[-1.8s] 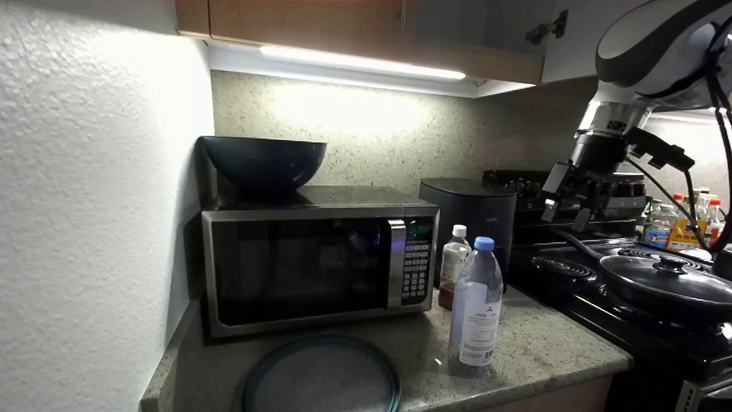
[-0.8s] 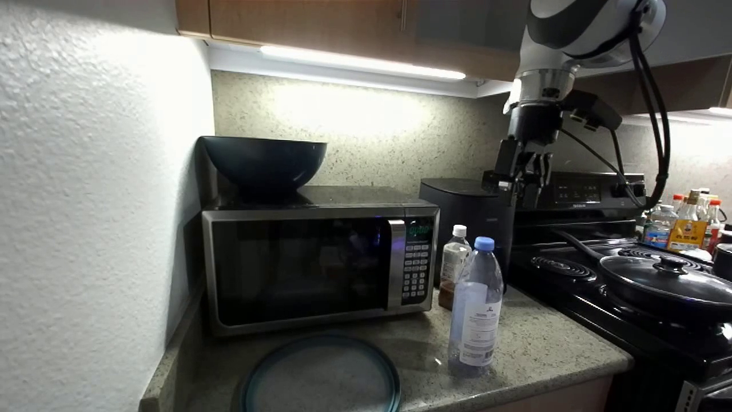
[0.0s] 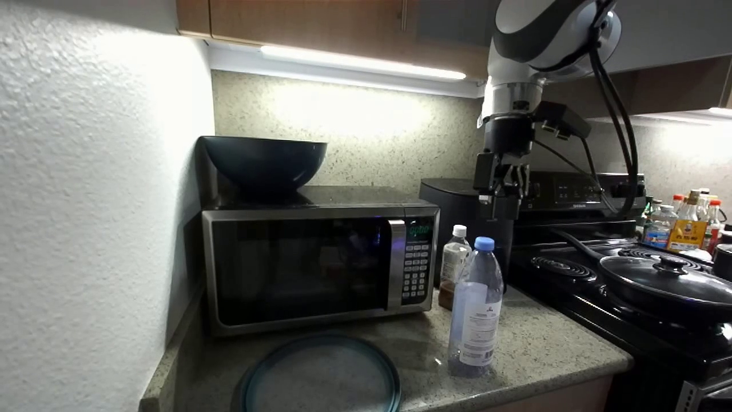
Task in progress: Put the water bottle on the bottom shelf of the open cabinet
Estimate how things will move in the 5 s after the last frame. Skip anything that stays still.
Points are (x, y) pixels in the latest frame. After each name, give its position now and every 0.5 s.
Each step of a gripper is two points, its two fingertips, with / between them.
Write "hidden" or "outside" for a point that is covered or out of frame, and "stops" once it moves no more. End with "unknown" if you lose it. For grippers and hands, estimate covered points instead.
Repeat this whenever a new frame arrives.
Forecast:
black robot gripper: (484, 206)/(511, 220) (476, 228)/(506, 234) (469, 248)/(502, 248) (471, 252)/(503, 252) (472, 259)/(502, 256) (472, 260)/(500, 257) (467, 256)/(495, 254) (461, 252)/(490, 252) (462, 256)/(492, 255) (464, 261)/(495, 259) (469, 261)/(495, 259)

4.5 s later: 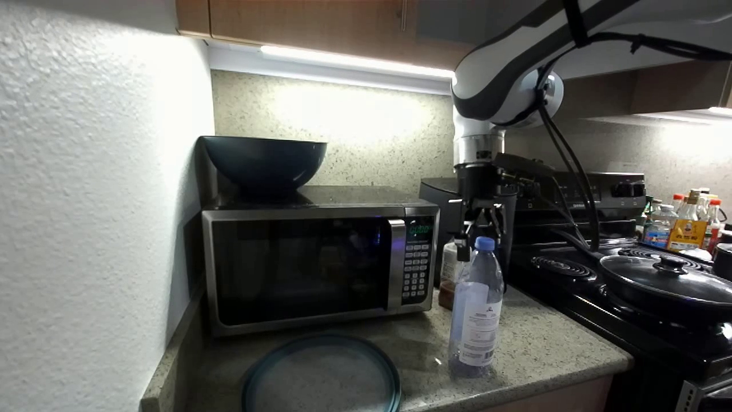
clear water bottle with blue cap: (476, 310) (474, 310) (472, 310) (470, 305) (468, 220) (484, 146) (492, 116) (502, 44) (504, 5) (492, 15) (479, 22)
black robot gripper: (463, 261)/(495, 259) (468, 261)/(495, 259) (473, 262)/(494, 259) (478, 257)/(494, 254) (483, 180)/(502, 177) (507, 105)/(527, 104) (516, 75)/(536, 76) (526, 21)/(543, 23) outside (504, 5)/(520, 14) (496, 9)/(512, 17)

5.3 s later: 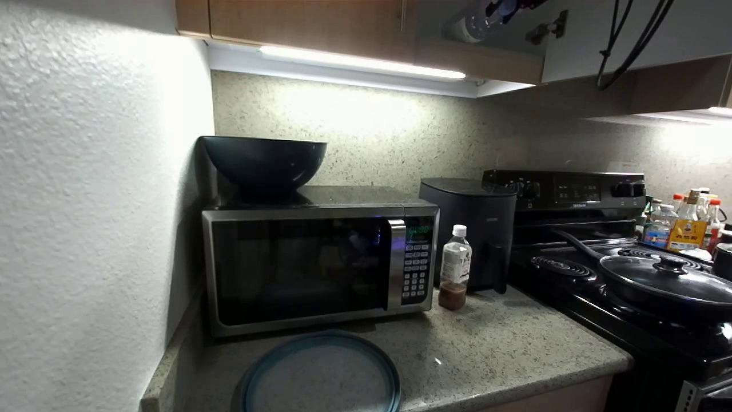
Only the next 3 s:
black robot gripper: (488, 14)/(504, 21) (484, 16)/(504, 23) (481, 18)/(503, 26) (477, 20)/(503, 29) (473, 19)/(511, 30) (476, 19)/(514, 30) outside

